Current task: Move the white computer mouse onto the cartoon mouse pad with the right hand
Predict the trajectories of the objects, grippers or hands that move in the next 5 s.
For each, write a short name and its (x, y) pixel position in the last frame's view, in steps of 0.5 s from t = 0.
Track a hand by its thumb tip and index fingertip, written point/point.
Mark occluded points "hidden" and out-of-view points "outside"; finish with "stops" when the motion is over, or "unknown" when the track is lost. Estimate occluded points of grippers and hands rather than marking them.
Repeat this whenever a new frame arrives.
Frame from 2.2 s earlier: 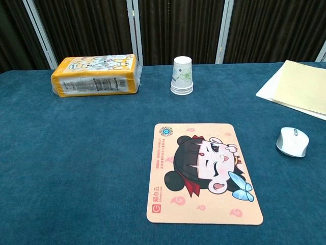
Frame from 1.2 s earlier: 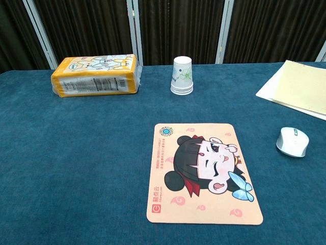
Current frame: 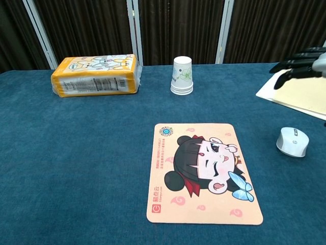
right robot hand: (324, 125)/(276, 88) (314, 138)/(263, 112) (315, 137)/(265, 116) (315, 125)/(267, 102) (311, 104)/(267, 75) (321, 113)/(277, 84) (325, 128)/(282, 100) (325, 139)/(283, 112) (321, 145)/(280, 118) (320, 150)/(281, 125) (315, 154)/(278, 130)

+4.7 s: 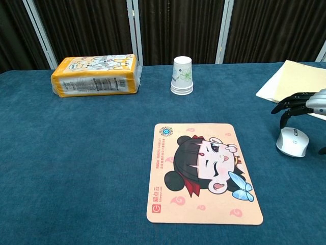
white computer mouse: (292, 142) (292, 142) (295, 144) (294, 121) (290, 104) (273, 102) (243, 120) (210, 126) (201, 125) (206, 137) (211, 156)
right robot hand: (319, 152)/(282, 128) (313, 156)/(275, 132) (308, 155)/(283, 135) (308, 129)/(285, 110) (305, 111)/(282, 92) (291, 109)/(264, 91) (262, 126)/(233, 109) (228, 133)/(200, 116) (217, 130)/(192, 115) (221, 144)/(195, 129) (227, 164)/(198, 151)

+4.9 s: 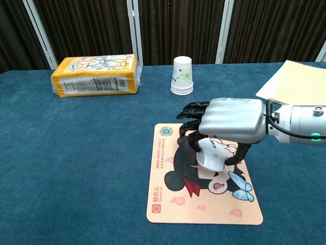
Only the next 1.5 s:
white computer mouse: (211, 155) (214, 160) (216, 164) (216, 164)
right robot hand: (226, 162)/(198, 150) (229, 169)/(196, 156) (234, 165)/(197, 150) (249, 126)/(211, 103)

